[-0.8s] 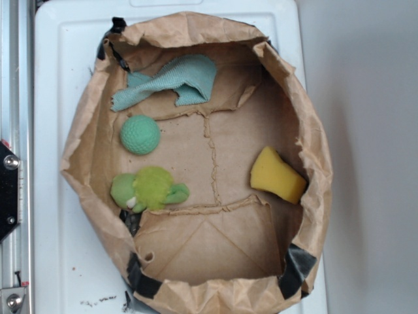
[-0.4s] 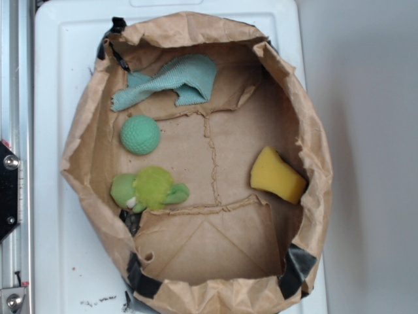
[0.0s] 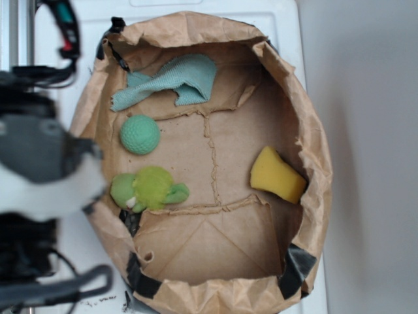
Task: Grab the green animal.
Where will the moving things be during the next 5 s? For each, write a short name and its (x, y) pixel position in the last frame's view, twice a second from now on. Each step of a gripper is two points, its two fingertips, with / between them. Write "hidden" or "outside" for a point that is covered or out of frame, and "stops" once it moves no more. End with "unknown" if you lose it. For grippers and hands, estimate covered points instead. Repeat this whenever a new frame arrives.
black robot gripper: (26, 141)/(26, 213) (67, 141)/(67, 210) (108, 142)/(108, 207) (134, 139)/(132, 201) (152, 134)/(145, 193) (161, 144)/(153, 201) (169, 153)/(160, 209) (184, 170)/(173, 222) (203, 191)/(189, 239) (209, 198)/(195, 244) (196, 181)/(183, 231)

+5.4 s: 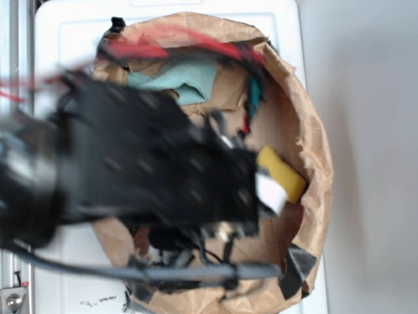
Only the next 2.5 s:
green plush animal: hidden (157, 190) (161, 189) (161, 187) (164, 186) (169, 188)
black robot gripper: (183, 164)/(171, 219) (153, 147)/(137, 200) (155, 141)/(142, 190) (173, 149)/(160, 196) (186, 155)/(173, 201) (193, 159)/(180, 205)

